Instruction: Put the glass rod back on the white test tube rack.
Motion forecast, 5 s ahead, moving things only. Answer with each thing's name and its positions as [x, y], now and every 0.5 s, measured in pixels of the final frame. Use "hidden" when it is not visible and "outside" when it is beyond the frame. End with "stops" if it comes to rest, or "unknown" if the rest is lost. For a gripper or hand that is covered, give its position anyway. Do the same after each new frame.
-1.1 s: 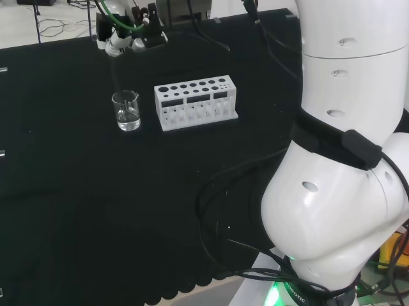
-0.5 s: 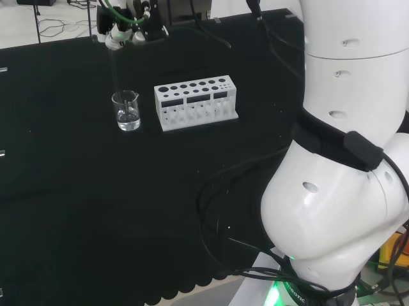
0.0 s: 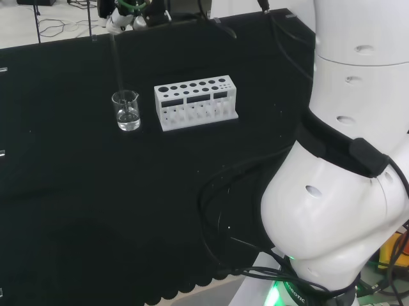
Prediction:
clear glass rod: [117, 62] [128, 46] [148, 43] [171, 40] [186, 41] [192, 45] [193, 49] [193, 52] [193, 54] [195, 65] [197, 72]
robot's hand: [117, 29] [129, 14] [150, 11] [177, 9] [194, 10] [196, 14] [197, 18] [196, 23] [197, 24] [200, 39] [201, 44]

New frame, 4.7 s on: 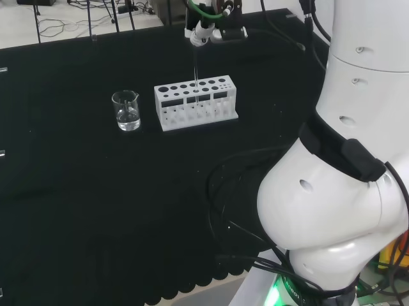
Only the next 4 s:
robot's hand: [200, 42] [201, 45] [204, 48] [207, 50] [204, 52] [206, 52] [208, 48] [215, 41] [217, 38]

